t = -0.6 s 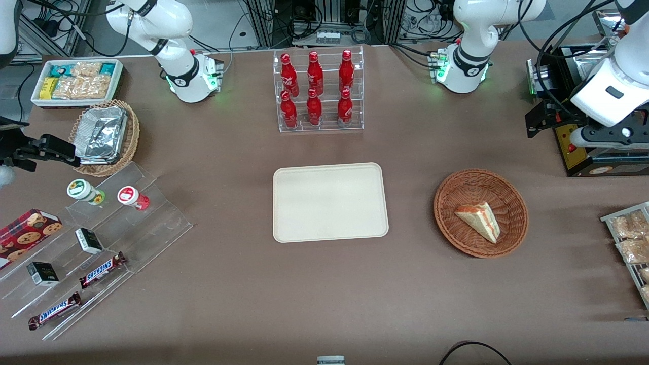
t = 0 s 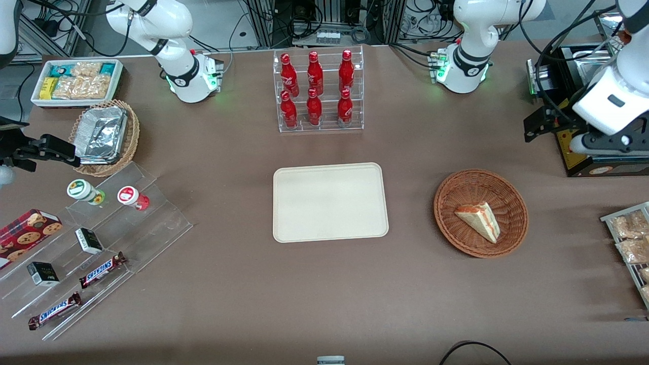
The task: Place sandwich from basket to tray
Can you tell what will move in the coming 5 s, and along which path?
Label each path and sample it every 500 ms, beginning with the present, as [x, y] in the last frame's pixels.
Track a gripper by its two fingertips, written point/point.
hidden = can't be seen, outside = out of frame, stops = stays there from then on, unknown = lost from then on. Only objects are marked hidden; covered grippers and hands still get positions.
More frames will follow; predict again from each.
triangular sandwich: [480, 220] [480, 220] [480, 220] [480, 220] [480, 220] [480, 220] [480, 220] [480, 221] [482, 220] [461, 216] [408, 212]
gripper: [527, 139]/[571, 140] [507, 170]/[545, 170] [490, 189]/[523, 183] [479, 200]/[506, 190] [476, 208]/[500, 196] [475, 215]/[497, 201] [473, 218]/[494, 204] [474, 218]/[486, 210] [484, 217]/[488, 214] [467, 205]/[472, 203] [402, 196]/[407, 195]

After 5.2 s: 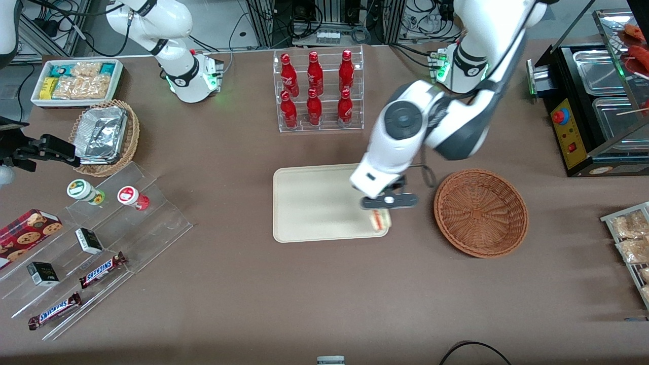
triangular sandwich: [376, 211] [350, 209] [328, 208] stops
gripper: [372, 194]/[377, 193] [332, 191]/[337, 191] [324, 195]/[329, 196] [322, 196]/[325, 196] [314, 197]/[334, 199] [332, 194]/[363, 194] [389, 191]/[425, 184] [445, 182]/[484, 176] [497, 154]/[539, 151] [544, 135]/[588, 137] [551, 124]/[595, 127]

